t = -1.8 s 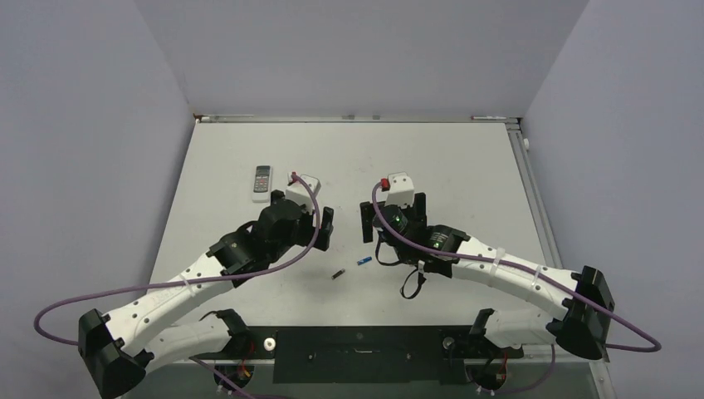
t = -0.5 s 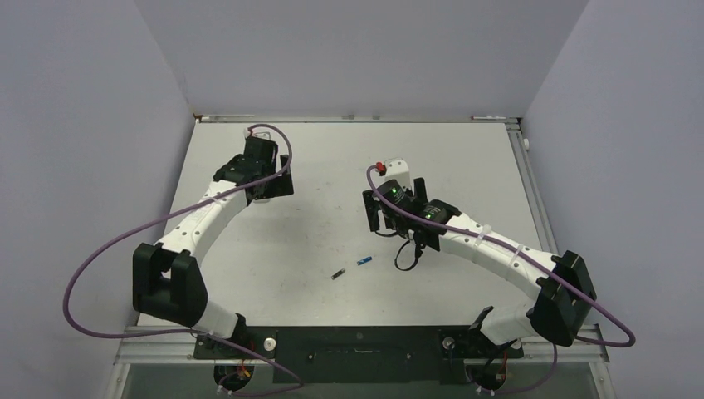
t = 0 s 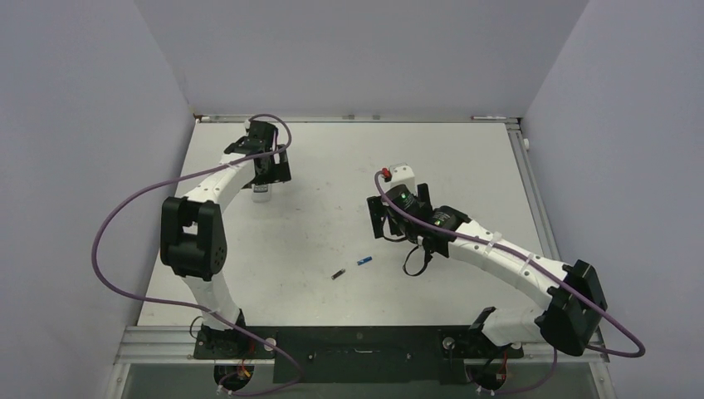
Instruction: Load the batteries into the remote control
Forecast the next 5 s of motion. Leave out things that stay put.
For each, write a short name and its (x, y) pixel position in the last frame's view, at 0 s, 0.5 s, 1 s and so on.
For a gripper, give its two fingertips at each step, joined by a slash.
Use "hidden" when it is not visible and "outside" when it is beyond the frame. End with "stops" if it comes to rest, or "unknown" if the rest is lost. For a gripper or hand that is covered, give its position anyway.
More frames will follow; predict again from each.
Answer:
white remote control: (262, 183) (262, 183) (262, 183) (263, 183) (269, 183) (285, 190) (302, 197) (313, 202) (318, 207) (323, 211) (325, 212)
robot's left gripper: (251, 187)/(282, 181) (245, 184)/(275, 180) (245, 185)/(273, 181) (255, 186)/(277, 183) (260, 185)/(276, 183) (268, 193)/(282, 189) (290, 200)/(304, 193) (310, 204)/(322, 195) (316, 212)/(326, 202) (321, 220)/(331, 208) (324, 218)/(333, 206)
robot's right gripper: (378, 223)/(413, 213) (380, 223)/(415, 213) (382, 221)/(417, 212) (385, 222)/(421, 213) (389, 221)/(425, 213) (390, 220)/(426, 214) (383, 224)/(415, 218) (363, 226)/(390, 220) (344, 237)/(369, 231) (329, 229)/(353, 223) (327, 225)/(346, 220)

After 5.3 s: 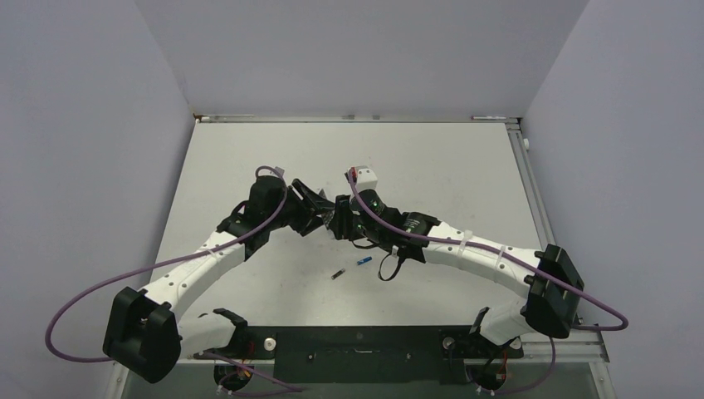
white remote control: (327, 212) (329, 211) (337, 213) (354, 221) (357, 224) (359, 228) (360, 232) (359, 235) (358, 236) (356, 235) (350, 231)
robot's left gripper: (326, 219)/(335, 206) (327, 216)/(335, 204) (331, 220)/(343, 201) (334, 223)/(347, 202) (337, 227)/(349, 205) (341, 235)/(351, 214) (344, 241)/(349, 224) (346, 237)/(348, 230) (346, 236)/(347, 232) (344, 236)/(345, 233) (334, 229)/(335, 227)
robot's right gripper: (330, 225)/(341, 222) (332, 222)/(339, 221) (341, 223)/(348, 220) (364, 231)/(370, 225) (382, 234)/(386, 227) (382, 236)/(385, 229) (379, 239)/(380, 232) (378, 242)/(379, 236) (379, 245)/(380, 237) (382, 252)/(387, 234) (385, 233)/(400, 211)

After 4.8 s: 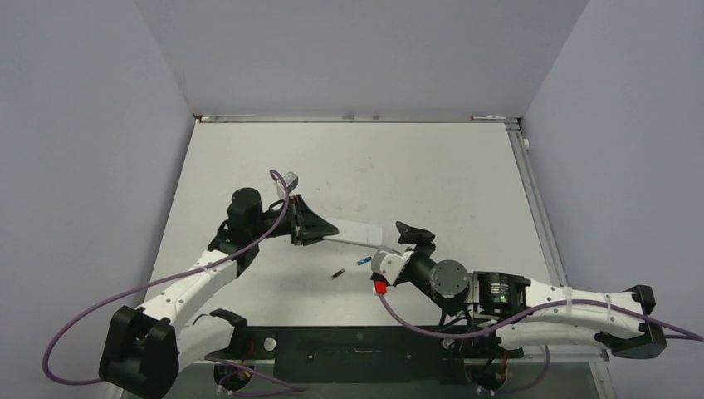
robot's right gripper: (383, 245)/(395, 222) (386, 214)/(406, 198) (389, 208)/(410, 201) (389, 215)/(404, 216) (378, 217)/(387, 220) (369, 218)/(374, 220) (367, 219)/(370, 221) (368, 219)/(370, 220) (370, 221)/(371, 222) (371, 224)/(372, 225) (372, 227)/(374, 228)

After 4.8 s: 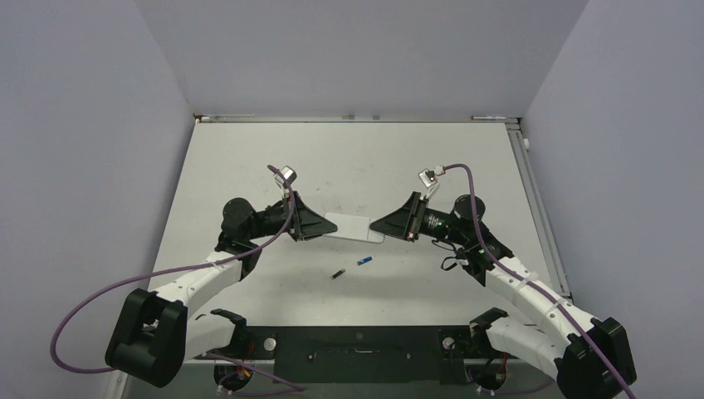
white battery cover: (376, 230) (377, 233) (378, 235) (380, 236) (381, 237) (386, 238) (392, 236) (397, 230) (403, 224) (404, 215) (405, 210)
robot's right gripper: (372, 226)/(373, 227) (373, 228)/(374, 229) (374, 229)/(376, 230) (375, 231)/(377, 231) (376, 232)/(378, 232) (382, 228)/(384, 229) (385, 233)/(387, 233) (391, 222)/(394, 222) (398, 219)/(401, 220) (402, 208)/(405, 209) (404, 204)/(407, 206)

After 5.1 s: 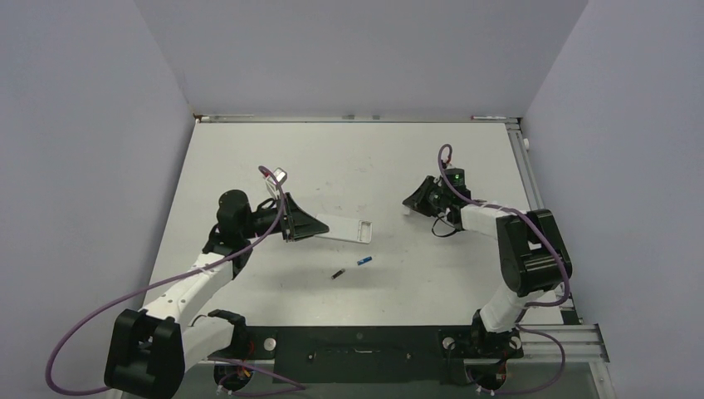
white remote control: (341, 228) (340, 230) (340, 232) (340, 234) (339, 249) (340, 270) (339, 288) (340, 293) stops
robot's left gripper: (328, 228)/(328, 227) (327, 229)/(328, 228) (327, 230)/(328, 229) (327, 232)/(328, 231) (333, 247)/(334, 245) (331, 267)/(333, 265) (329, 288)/(331, 286) (330, 290)/(332, 288) (319, 301)/(328, 295) (317, 302)/(328, 295) (306, 303)/(324, 294)
robot's right gripper: (404, 203)/(407, 204) (403, 202)/(407, 204) (404, 202)/(410, 205) (416, 205)/(424, 209) (417, 204)/(427, 206) (406, 210)/(417, 210) (402, 218)/(413, 218) (397, 228)/(408, 226) (389, 239)/(401, 234) (381, 250)/(391, 240) (374, 255)/(387, 246)

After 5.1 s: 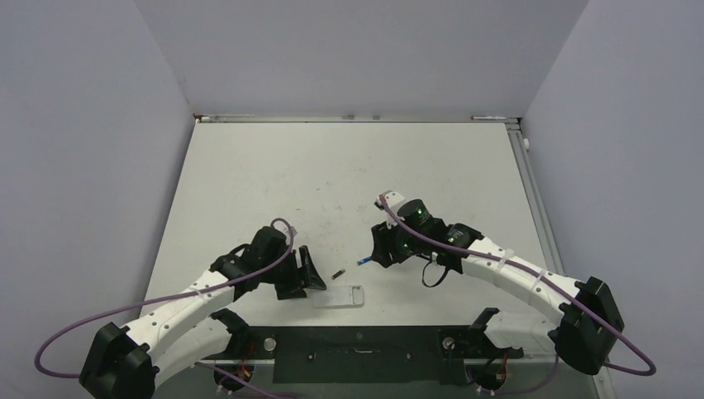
robot's left gripper: (307, 294)/(325, 286) (315, 278)/(319, 277) (318, 279)/(319, 279) (319, 287)/(320, 287) (327, 297)/(328, 297) (336, 302)/(338, 301) (338, 298)/(339, 298) (330, 294)/(334, 294) (317, 292)/(325, 291) stops
robot's right gripper: (373, 258)/(385, 249) (374, 286)/(377, 284) (365, 304)/(369, 302) (363, 310)/(366, 308) (361, 304)/(364, 303) (367, 292)/(370, 290) (374, 283)/(382, 280) (367, 263)/(381, 253) (365, 263)/(374, 247) (371, 265)/(373, 251) (369, 265)/(368, 252)

